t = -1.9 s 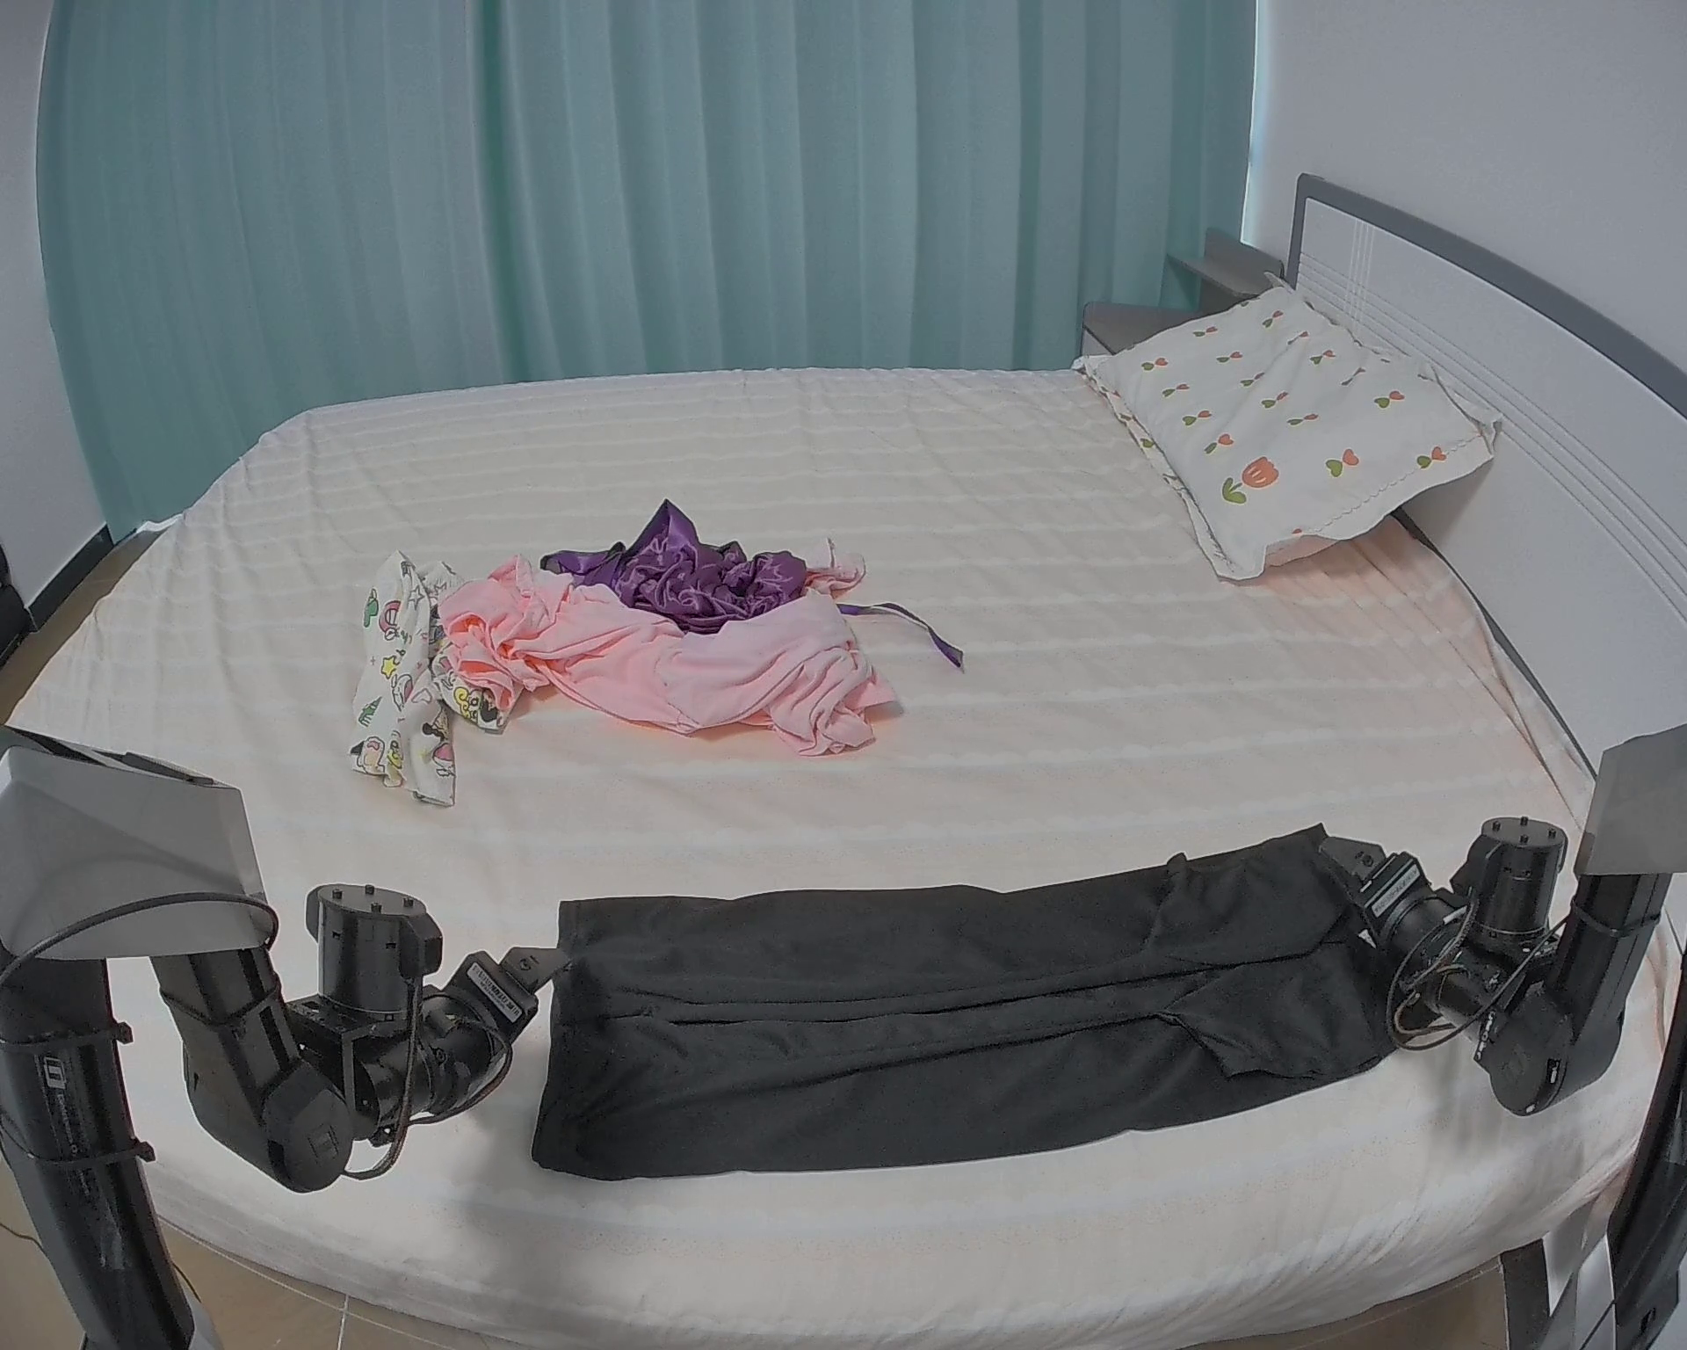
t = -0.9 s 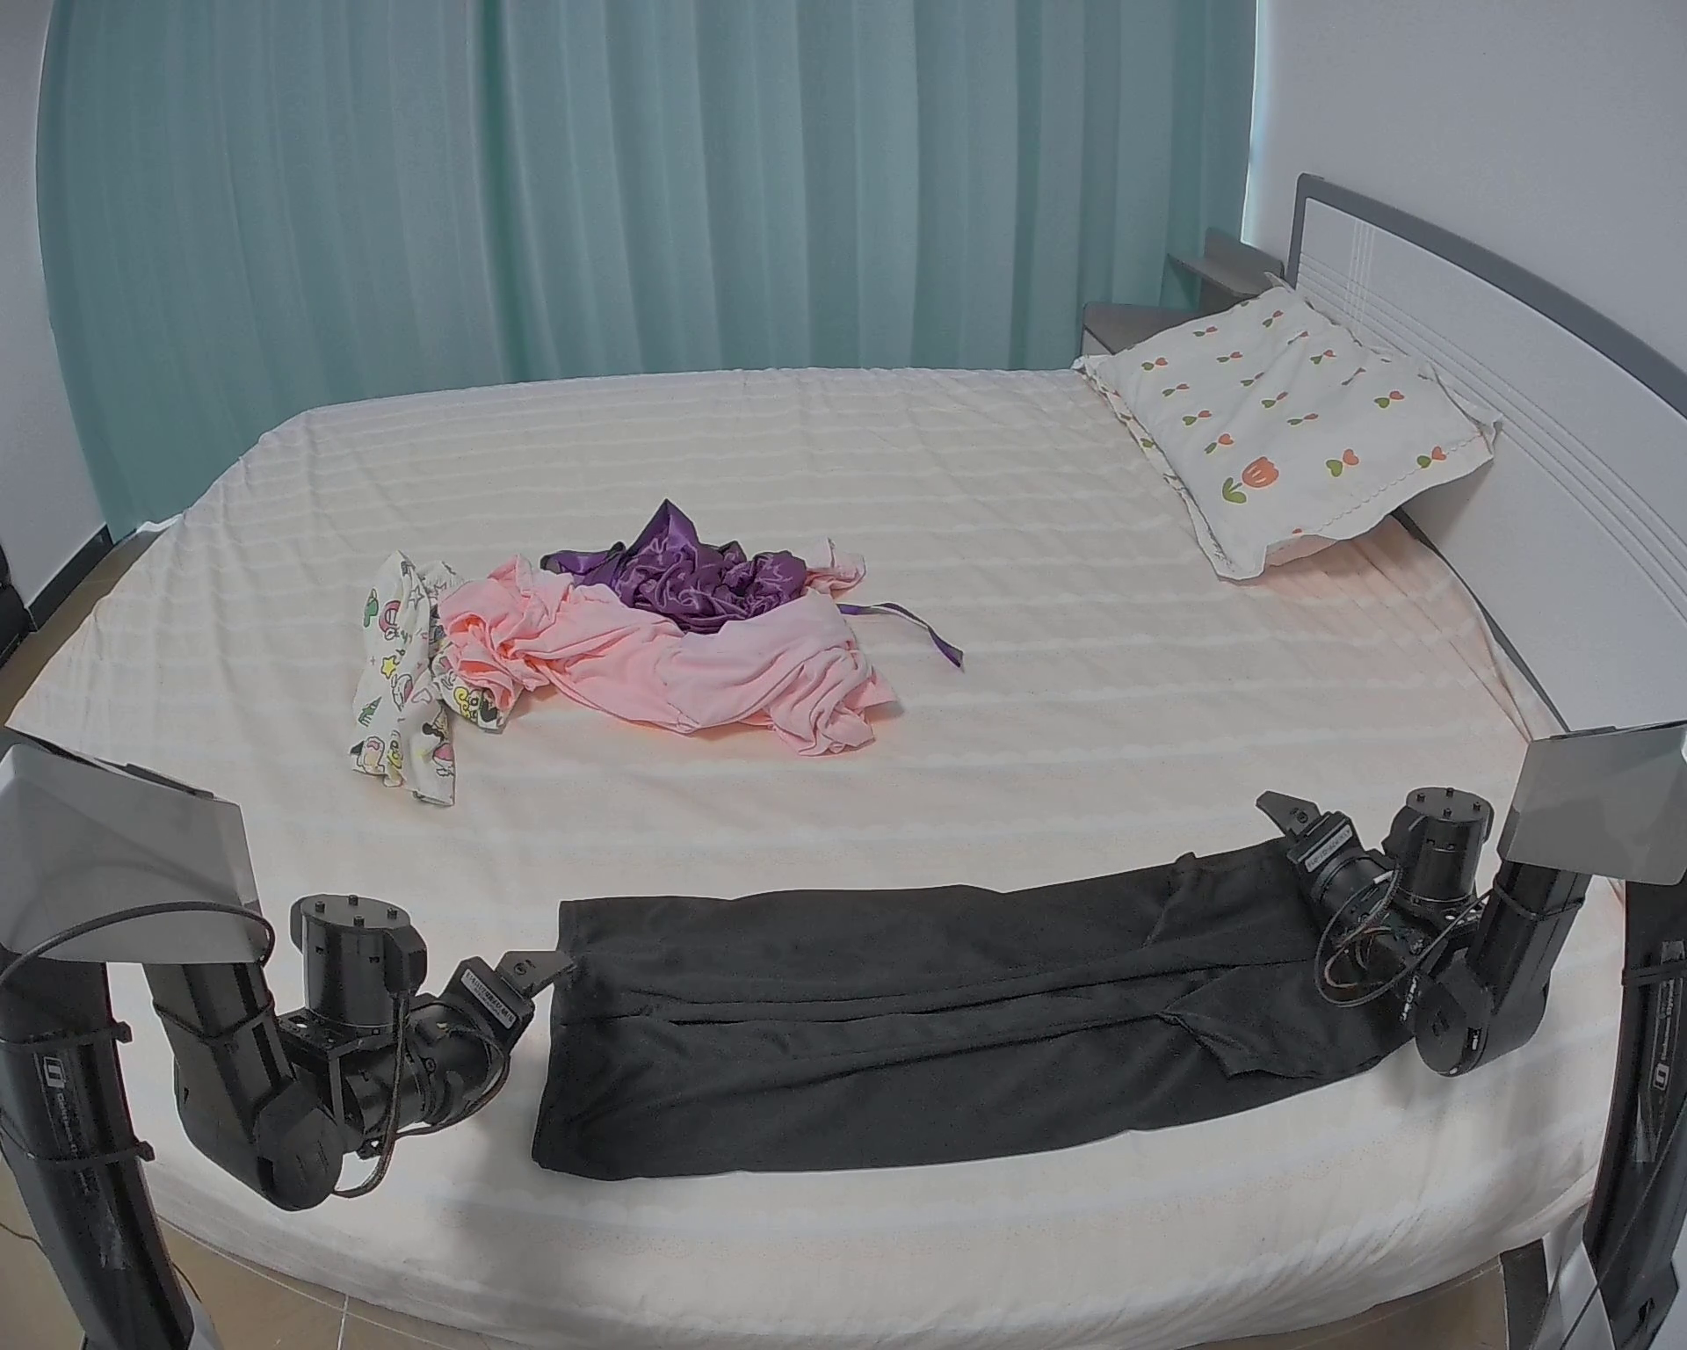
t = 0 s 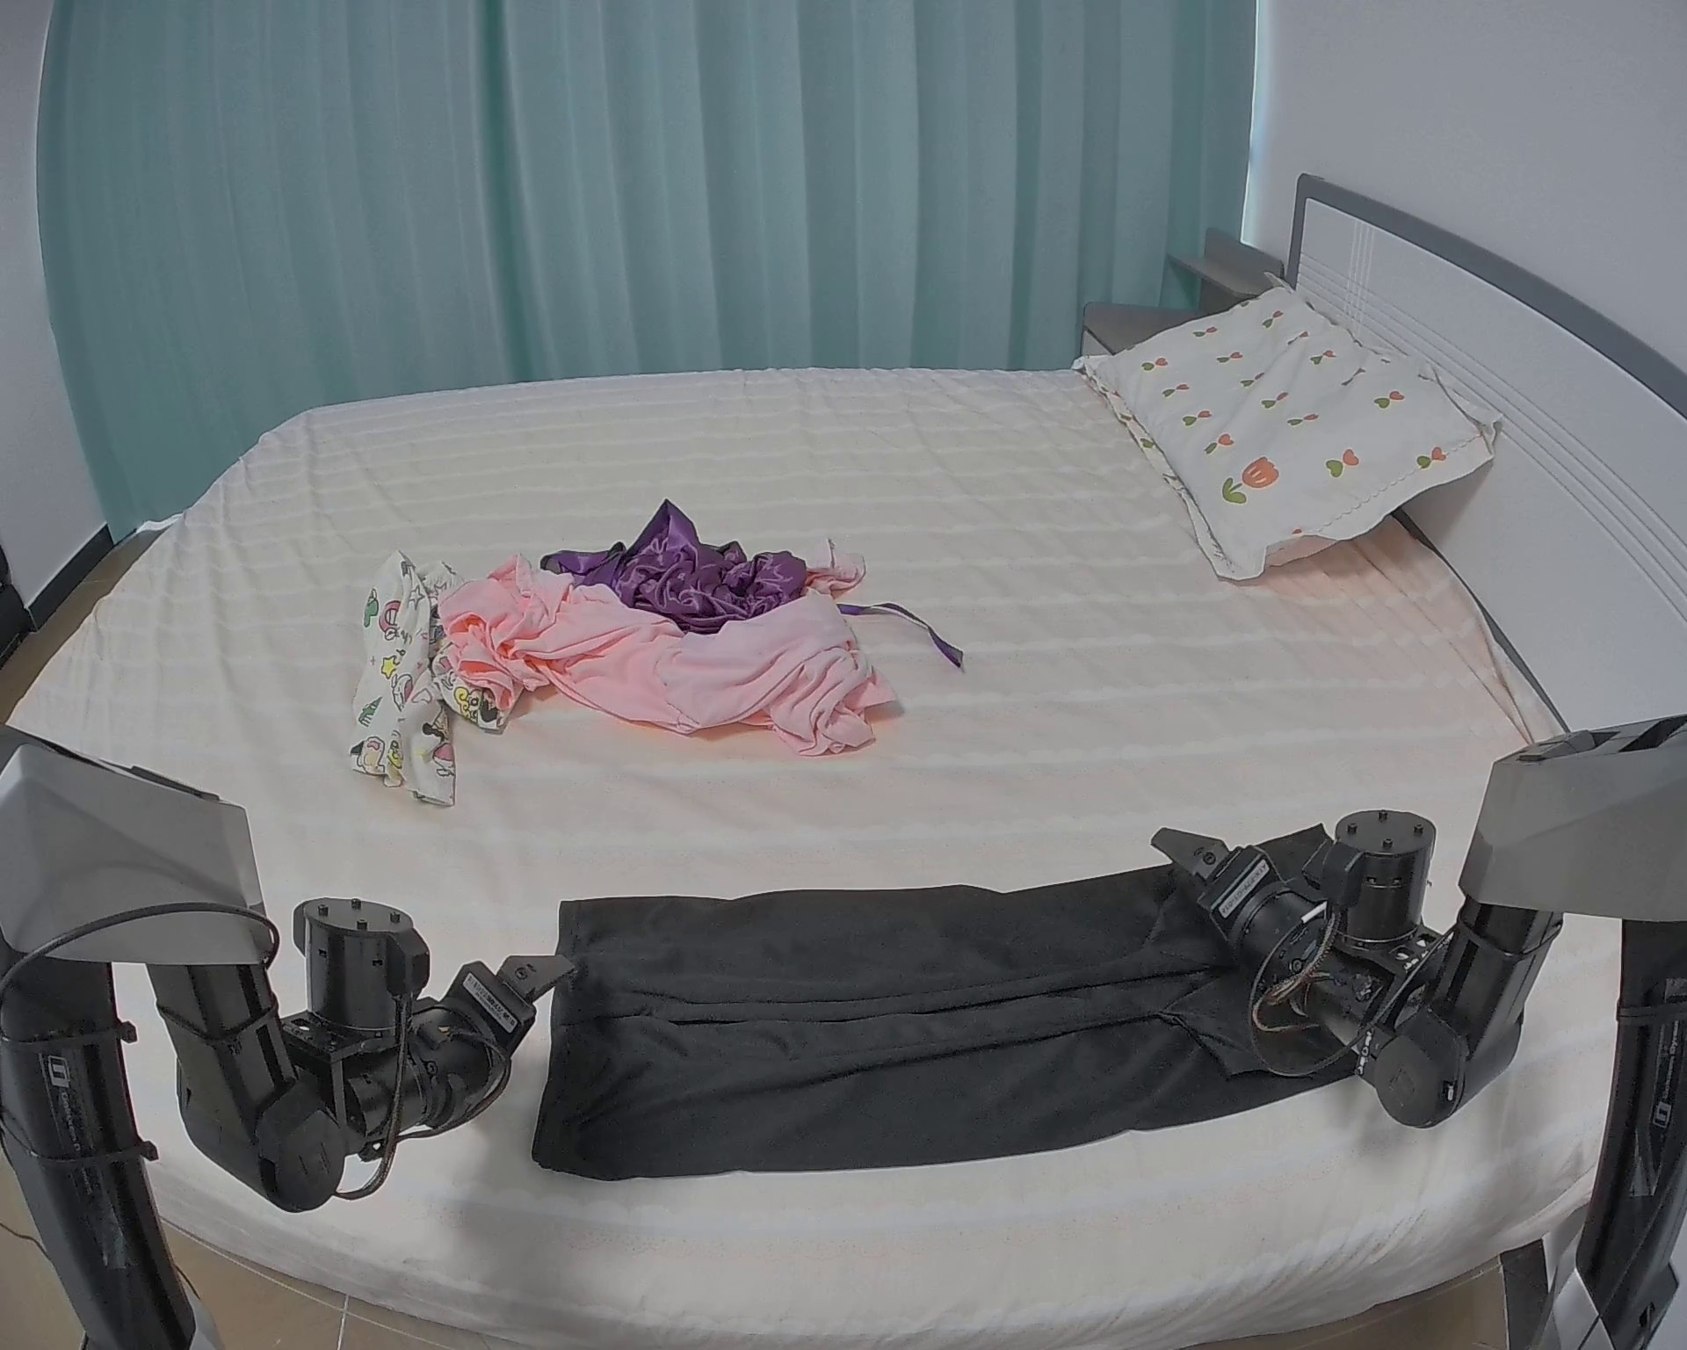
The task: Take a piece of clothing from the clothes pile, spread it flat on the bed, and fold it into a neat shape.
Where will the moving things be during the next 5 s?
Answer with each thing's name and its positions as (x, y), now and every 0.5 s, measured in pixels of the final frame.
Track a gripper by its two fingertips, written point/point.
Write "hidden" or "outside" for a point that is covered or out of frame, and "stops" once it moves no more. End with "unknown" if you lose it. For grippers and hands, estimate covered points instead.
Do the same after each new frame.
robot's left gripper: (508, 1058)/(569, 969) (509, 1060)/(571, 971) (493, 1014)/(556, 924) (532, 928)/(611, 846) (590, 965)/(668, 889) (580, 1033)/(670, 974) (551, 965)/(642, 907) (545, 948)/(640, 905) (572, 933)/(577, 930) (550, 917)/(556, 914) (503, 934)/(591, 884)
robot's right gripper: (1166, 834)/(1219, 913) (1133, 821)/(1186, 897) (1201, 831)/(1250, 915) (1256, 881)/(1300, 966) (1256, 896)/(1301, 981) stops

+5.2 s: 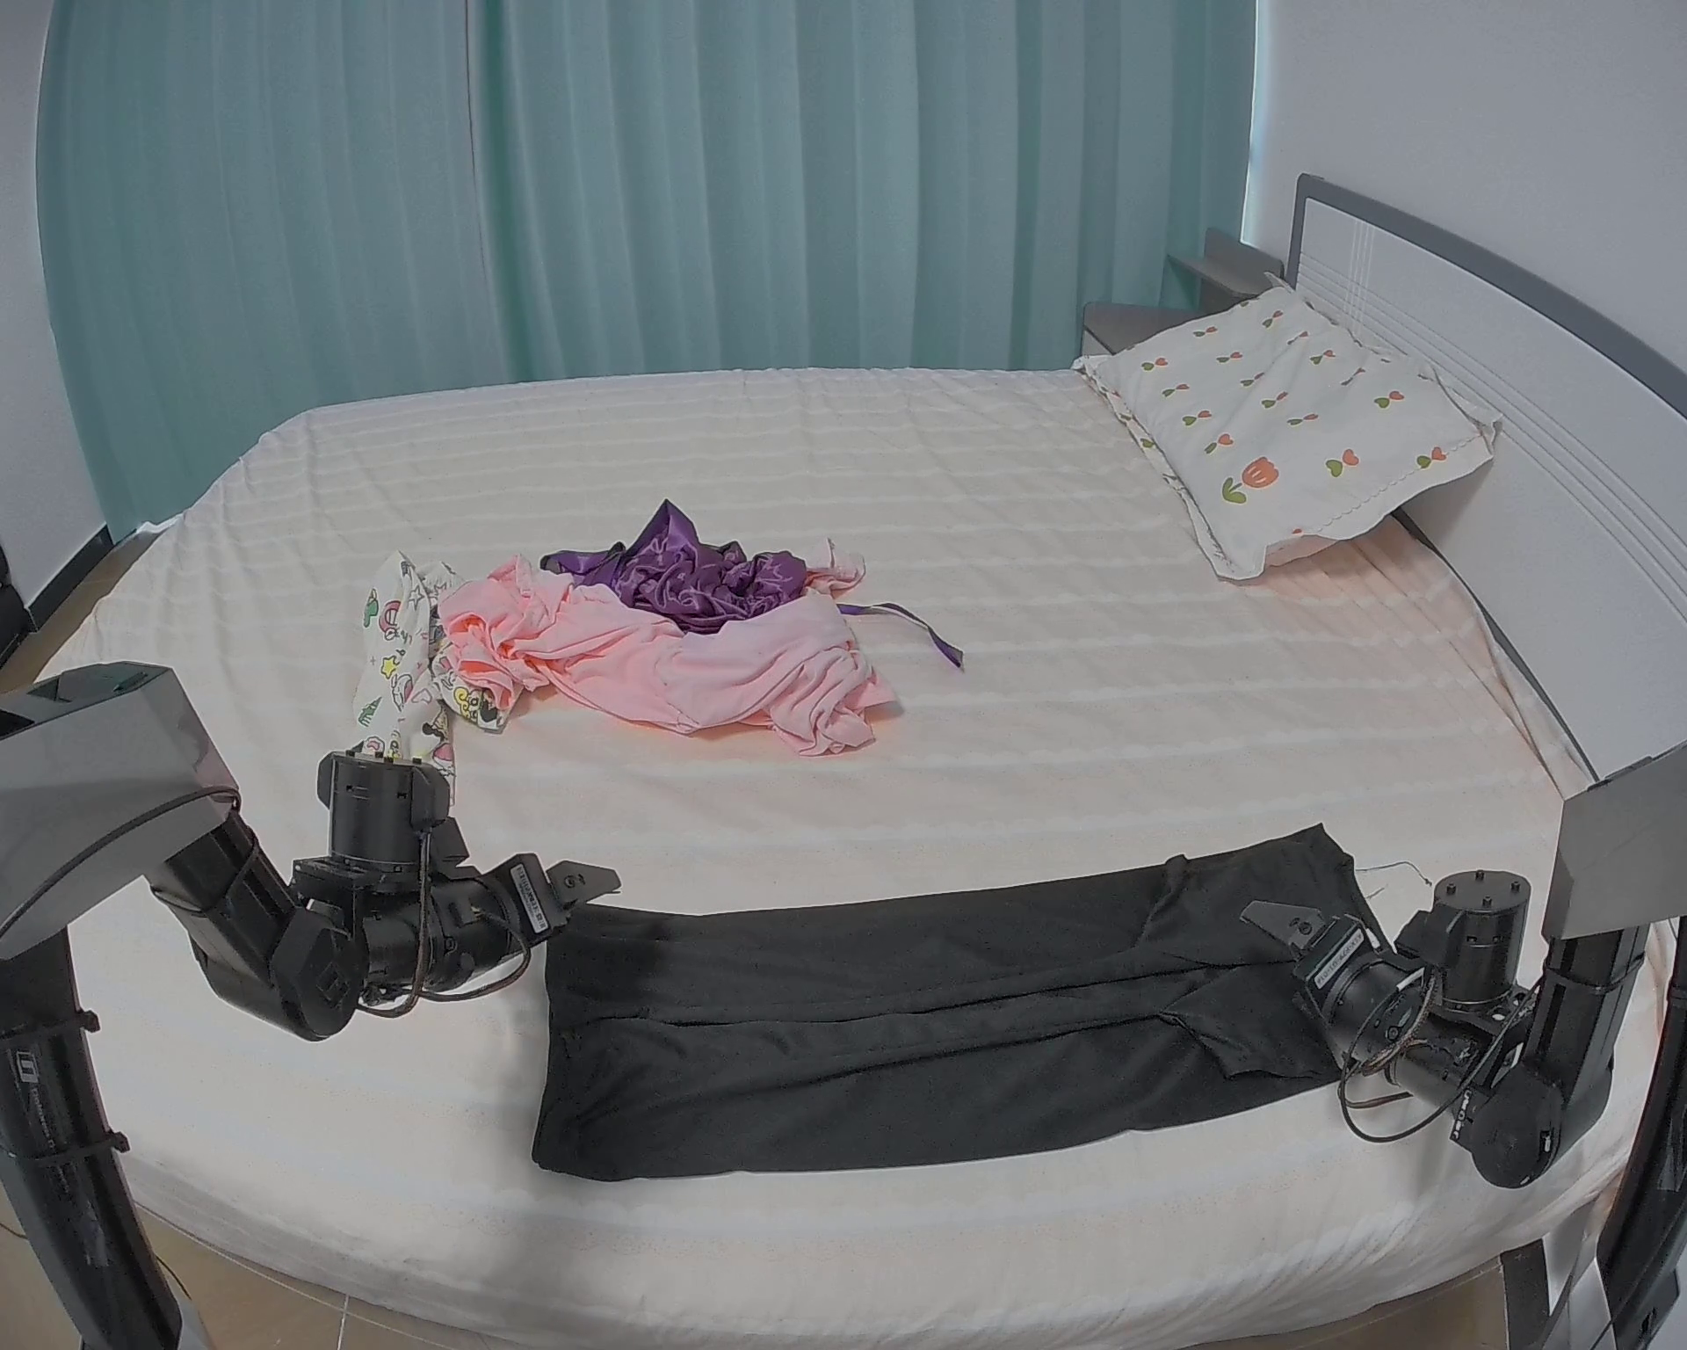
black trousers: (959, 1018) (959, 1018) (959, 1018) (959, 1018) (959, 1018) (959, 1018) (959, 1018) (959, 1018) (955, 1017) (943, 1014) (915, 1011)
robot's left gripper: (520, 933)/(612, 882) (538, 969)/(639, 930) (548, 1014)/(654, 991) (570, 1023)/(673, 1002) (583, 1017)/(682, 995) (578, 999)/(678, 976) (590, 1023)/(687, 1009) (599, 1031)/(693, 1021) (603, 1020)/(610, 1019) (563, 1005)/(569, 1003) (505, 977)/(511, 975)

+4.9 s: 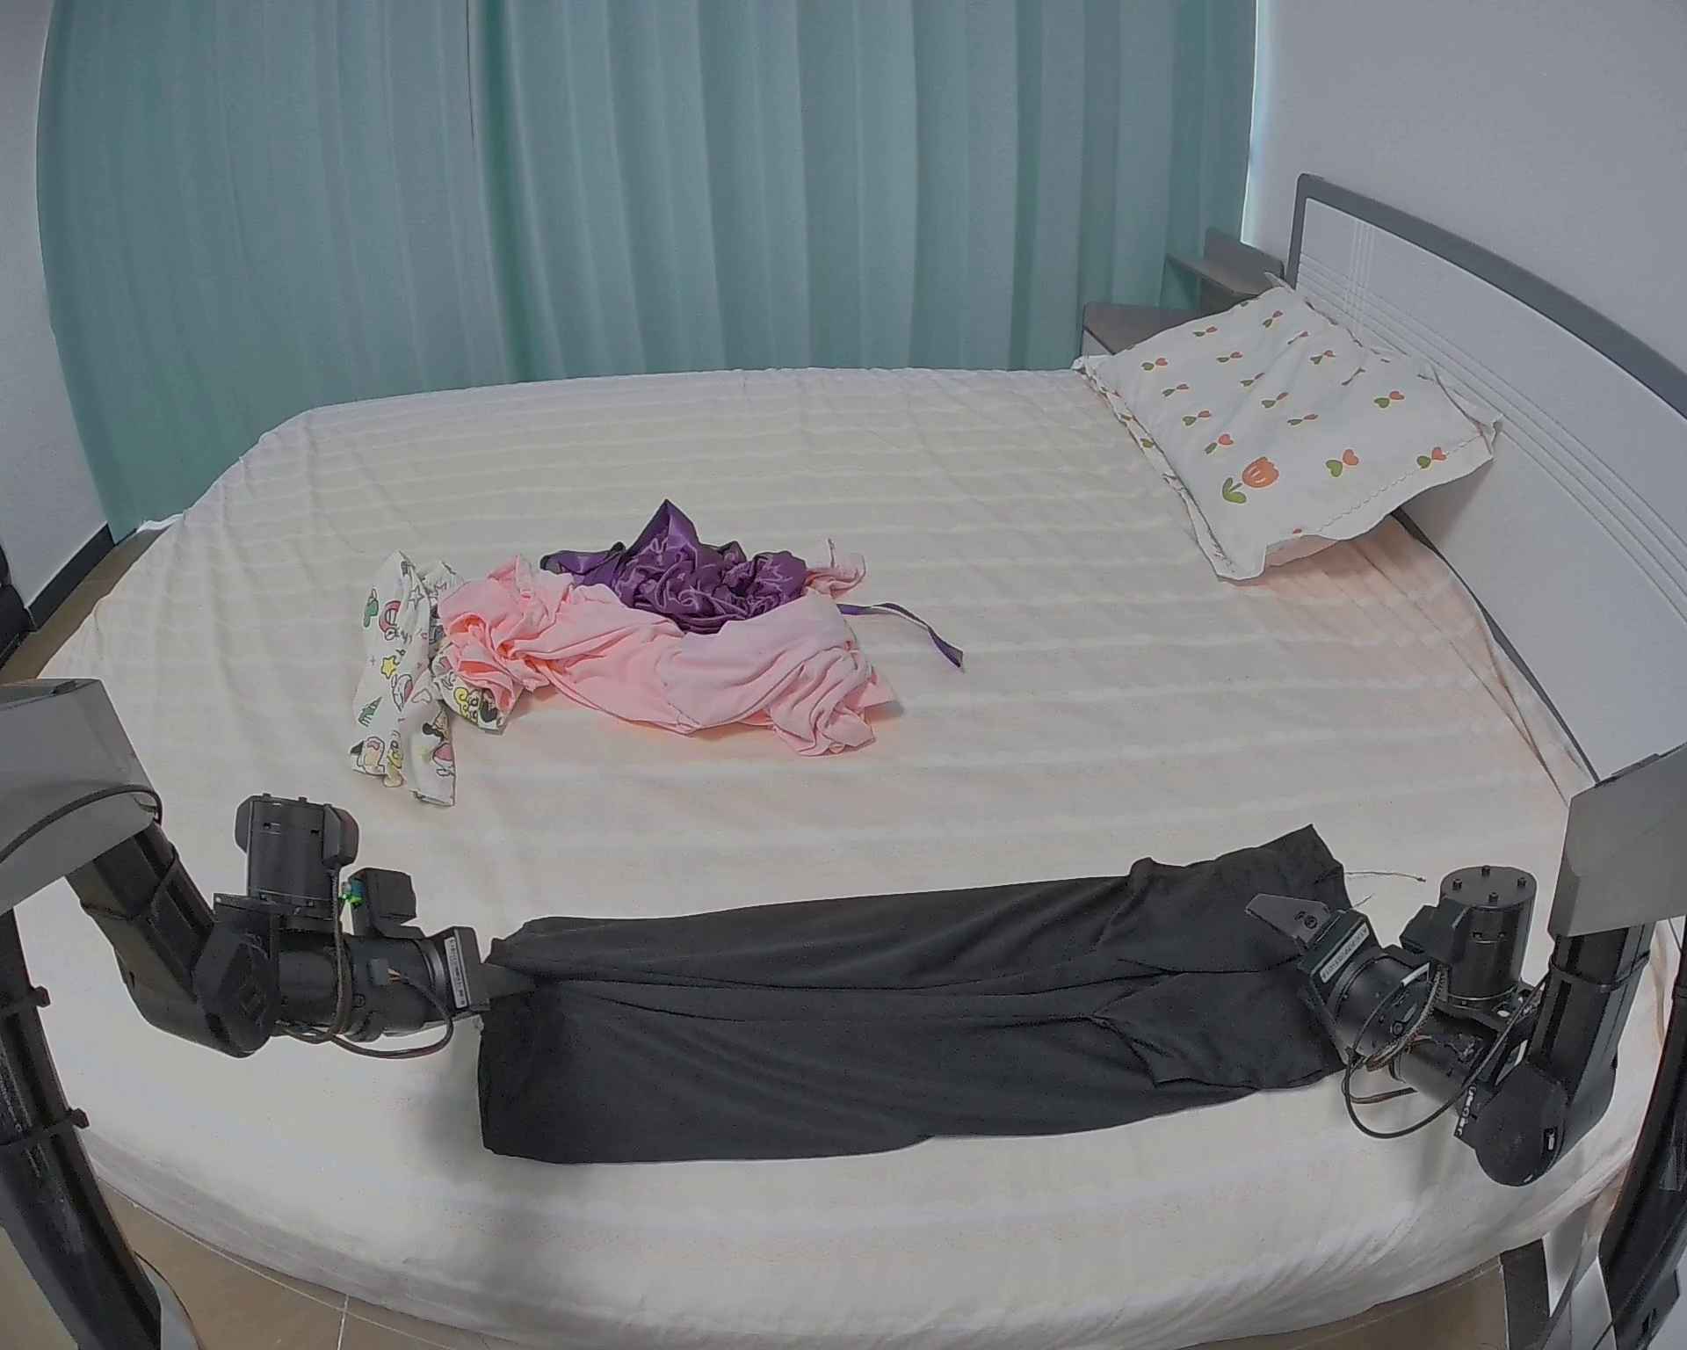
black trousers: (933, 1012) (838, 1007) (730, 1007) (785, 1010) (843, 1010) (857, 1012) (823, 1015) (789, 1024) (793, 1035) (797, 1024) (798, 993)
robot's left gripper: (523, 983)/(529, 981) (385, 944)/(390, 940) (293, 906)/(297, 902) (472, 890)/(479, 886) (706, 869)/(715, 864) (828, 881)/(839, 876) (871, 883)/(882, 879) (909, 891)/(919, 887) (879, 913)/(1009, 844) (772, 926)/(895, 842) (650, 987)/(757, 887)

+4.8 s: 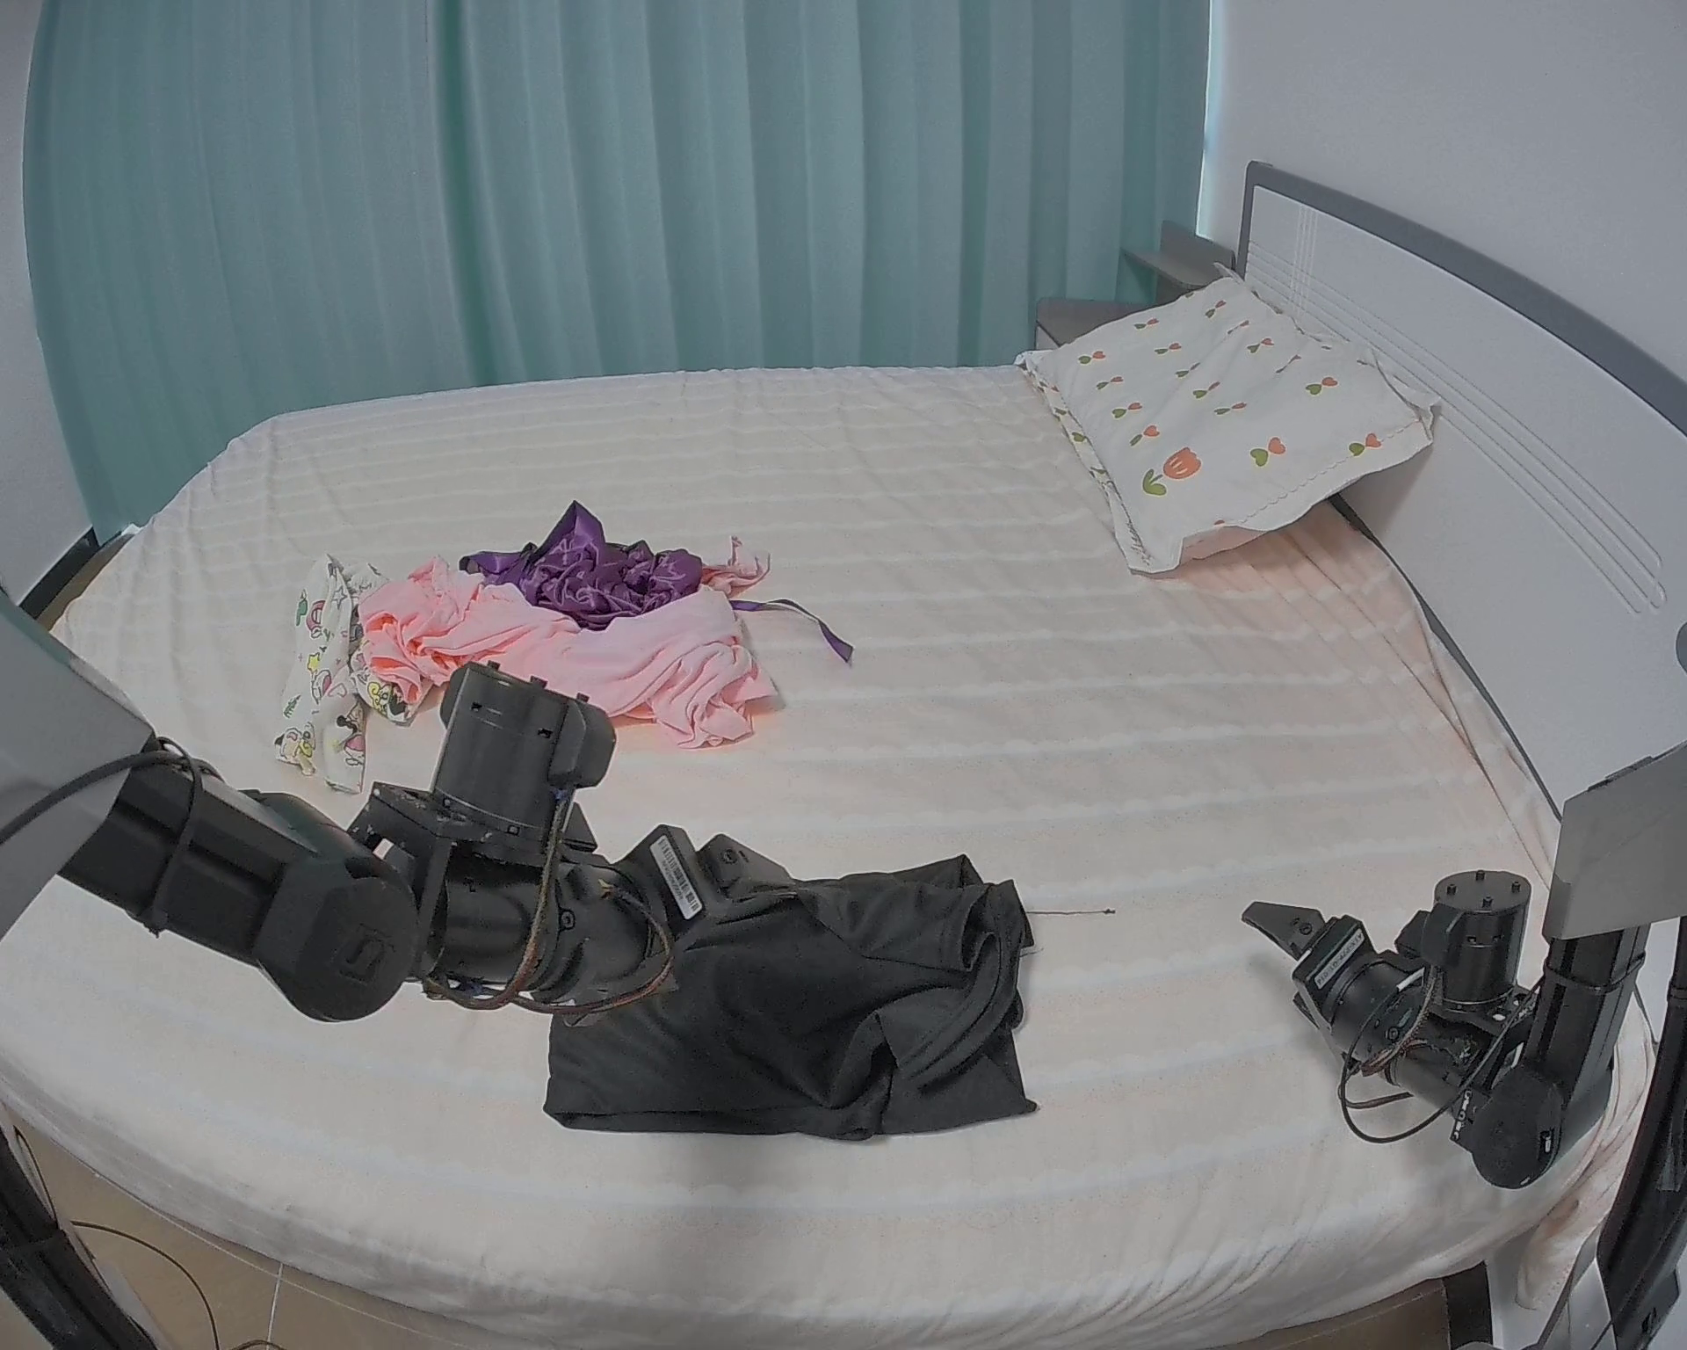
black trousers: (799, 1005) (796, 976) (878, 978) (938, 986) stops
robot's left gripper: (674, 978)/(789, 887) (611, 993)/(710, 891) (561, 1001)/(636, 891) (556, 1021)/(623, 910) (558, 1026)/(625, 917) (557, 1040)/(624, 931) (556, 1041)/(624, 932) (556, 1041)/(624, 933) (555, 1043)/(623, 934) (559, 1048)/(626, 939) (576, 1056)/(641, 946)
robot's right gripper: (1252, 911)/(1299, 994) (1242, 919)/(1291, 1001) (1228, 920)/(1279, 1000) (1139, 977)/(1203, 1046) (1076, 1020)/(1154, 1067) (1037, 1042)/(1126, 1066) (1029, 1040)/(1116, 1048) (1114, 1062)/(1119, 1062) (1192, 1077)/(1197, 1077) (1164, 1077)/(1249, 1078) (1170, 888)/(1251, 927)

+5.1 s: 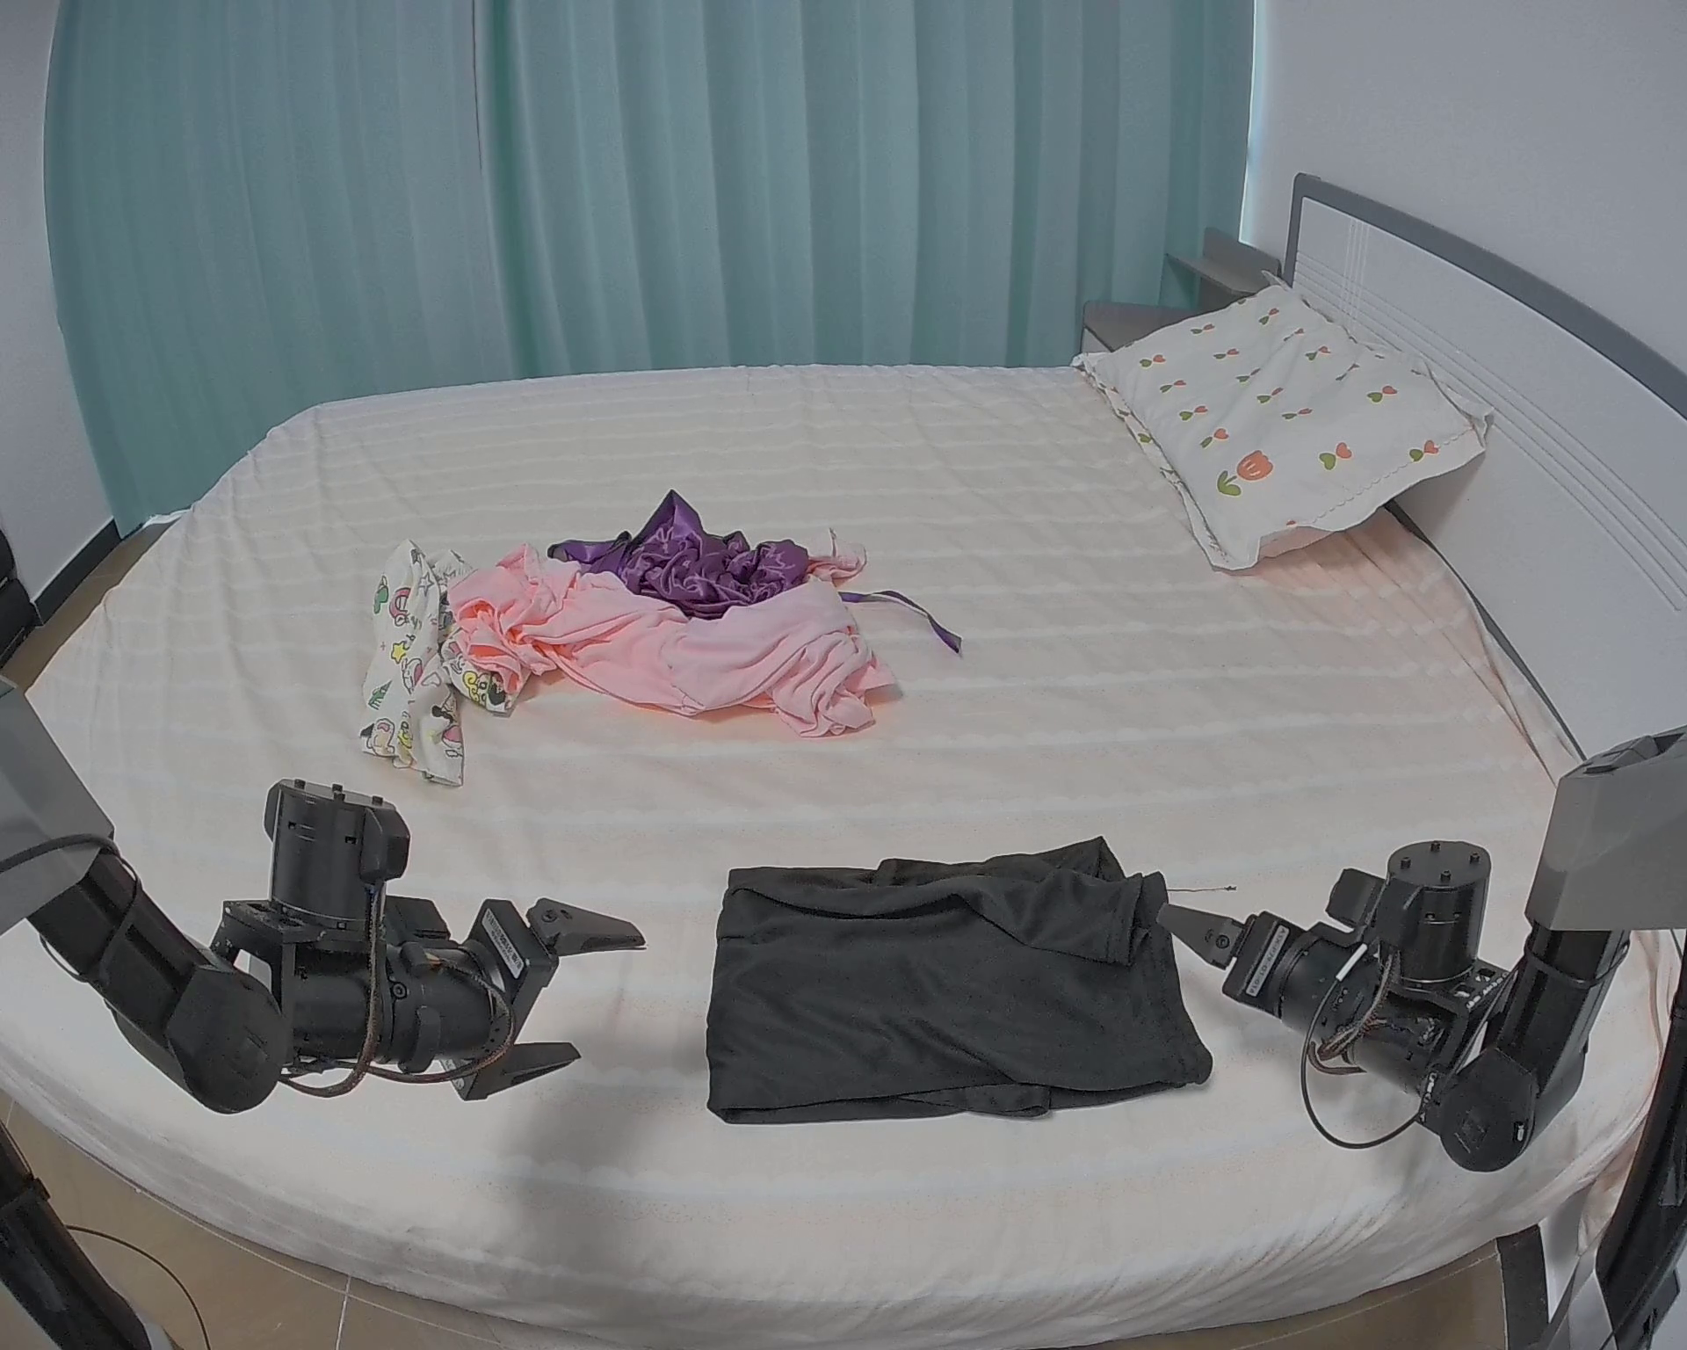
black trousers: (952, 989) (952, 989) (952, 1042) (952, 1052) (954, 1049) (956, 1046) (957, 1044) (957, 1034) (953, 1006) stops
robot's left gripper: (577, 1052)/(641, 941) (582, 1050)/(642, 936) (582, 1052)/(642, 940) (583, 1060)/(644, 949) (583, 1064)/(645, 955) (583, 1068)/(646, 959) (585, 1071)/(647, 962) (593, 1079)/(658, 971) stops
robot's right gripper: (1168, 907)/(1251, 945) (1118, 908)/(1191, 964) (1063, 938)/(1143, 994) (1072, 987)/(1155, 1039) (1032, 897)/(1110, 955) (1086, 811)/(1153, 876) (1148, 896)/(1223, 950) (1177, 1036)/(1256, 1075) (1146, 1034)/(1225, 1072) (1194, 1070)/(1199, 1072) (1205, 1094)/(1211, 1096)

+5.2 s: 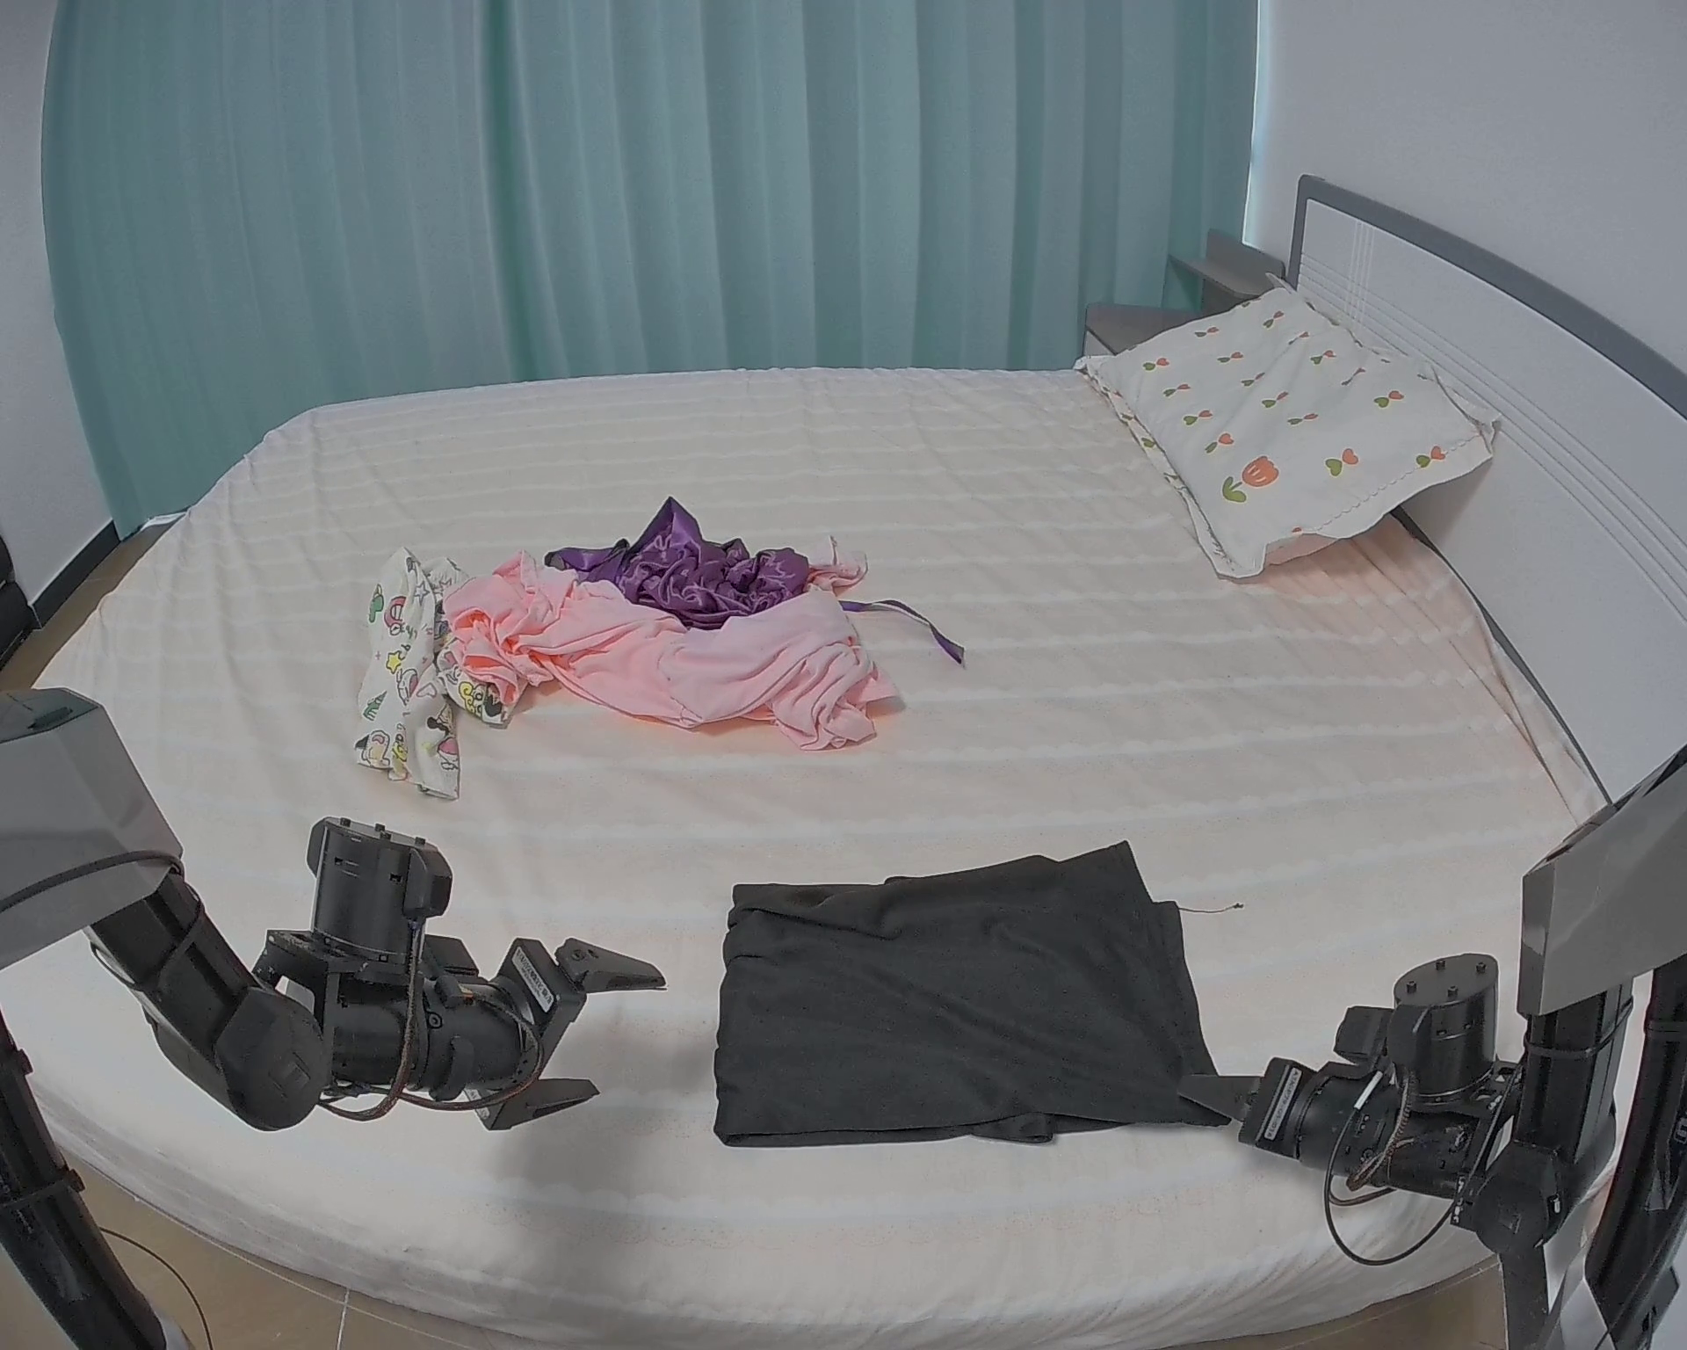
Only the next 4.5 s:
robot's right gripper: (1188, 1081)/(1234, 1100) (1153, 933)/(1226, 980) (1093, 830)/(1171, 880) (1066, 820)/(1133, 859) (1131, 823)/(1135, 825) (1158, 817)/(1162, 820) (1141, 805)/(1199, 853) (1184, 931)/(1258, 984) (1207, 1049)/(1247, 1070) (1230, 1089)/(1235, 1091)

